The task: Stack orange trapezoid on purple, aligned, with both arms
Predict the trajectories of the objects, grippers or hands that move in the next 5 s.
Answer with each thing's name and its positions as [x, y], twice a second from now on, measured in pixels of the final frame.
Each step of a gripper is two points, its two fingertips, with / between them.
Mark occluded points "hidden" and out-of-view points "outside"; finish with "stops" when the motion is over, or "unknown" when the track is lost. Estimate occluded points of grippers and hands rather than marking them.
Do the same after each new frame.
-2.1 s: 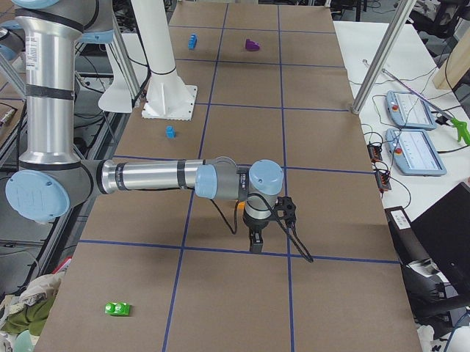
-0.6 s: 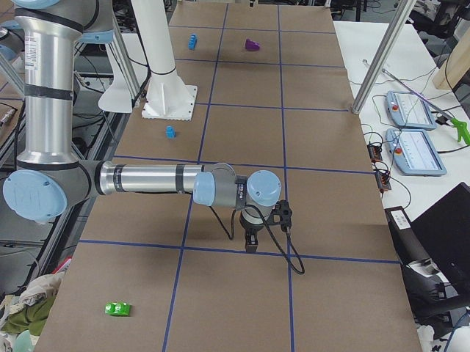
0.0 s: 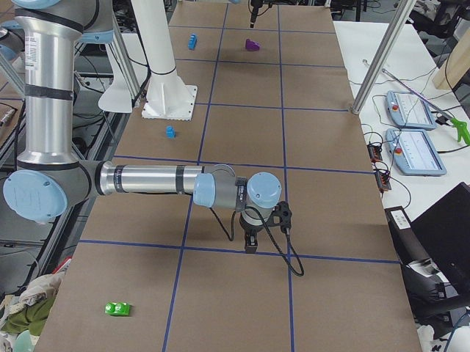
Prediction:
purple trapezoid block: [252, 45] [252, 45] [252, 45] [252, 45] [252, 52] [251, 66] [251, 89] [250, 103] stops
robot's left gripper: [253, 27]/[251, 32] [253, 38]/[251, 45] [250, 42]/[248, 48] [248, 45]/[247, 47] [250, 47]/[249, 50] [242, 70]/[241, 73] [245, 93]/[244, 97] [244, 102]/[243, 106] stops

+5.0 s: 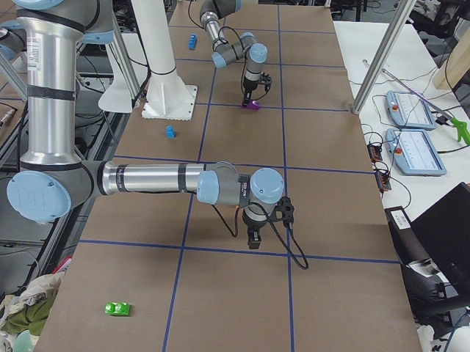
orange trapezoid block: [243, 203] [243, 203] [243, 203] [243, 203] [243, 203] [243, 203] [243, 203] [244, 201] [245, 199] [247, 195] [260, 144]
robot's left gripper: [245, 103]/[244, 107] [246, 102]/[245, 106] [246, 101]/[245, 107] [250, 94]/[249, 104] [253, 80]/[253, 89] [251, 74]/[251, 83] [250, 71]/[250, 80] [250, 71]/[251, 80] [250, 71]/[251, 80] [250, 69]/[251, 77] [246, 56]/[246, 64]
robot's right gripper: [249, 218]/[251, 243] [249, 217]/[251, 243] [249, 217]/[251, 243] [249, 211]/[252, 236] [253, 197]/[255, 219] [251, 190]/[252, 210] [244, 189]/[246, 208] [240, 196]/[241, 214] [240, 202]/[240, 210] [245, 185]/[246, 192] [257, 142]/[257, 148]

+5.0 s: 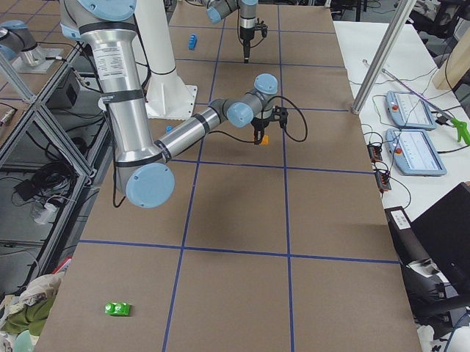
orange trapezoid block: [261, 139] [250, 103] [248, 97] [248, 95] [248, 94] [248, 96] stops
robot's right gripper: [256, 138]/[256, 144] [246, 102]/[245, 107] [244, 91]/[244, 95] [245, 92]/[245, 96] [245, 95]/[244, 99] [245, 96]/[245, 100] [245, 98]/[244, 102] stops

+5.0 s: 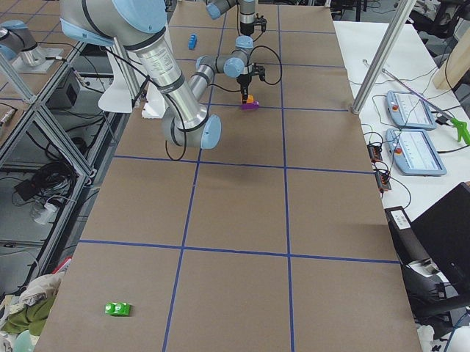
robot's left gripper: [247, 49]/[247, 57] [247, 49]/[247, 57] [248, 48]/[247, 57] [248, 48]/[247, 57] [248, 48]/[247, 57] [252, 44]/[251, 53] [265, 25]/[261, 33] outside/[270, 6] outside outside outside/[265, 1]
robot's right gripper: [243, 100]/[244, 104] [243, 100]/[244, 104] [242, 101]/[243, 105] [242, 99]/[243, 104] [244, 88]/[246, 99] [254, 93]/[255, 105] [269, 134]/[272, 150] [273, 188]/[276, 210] [264, 229]/[267, 256] [257, 235]/[259, 263] [256, 238]/[257, 266]

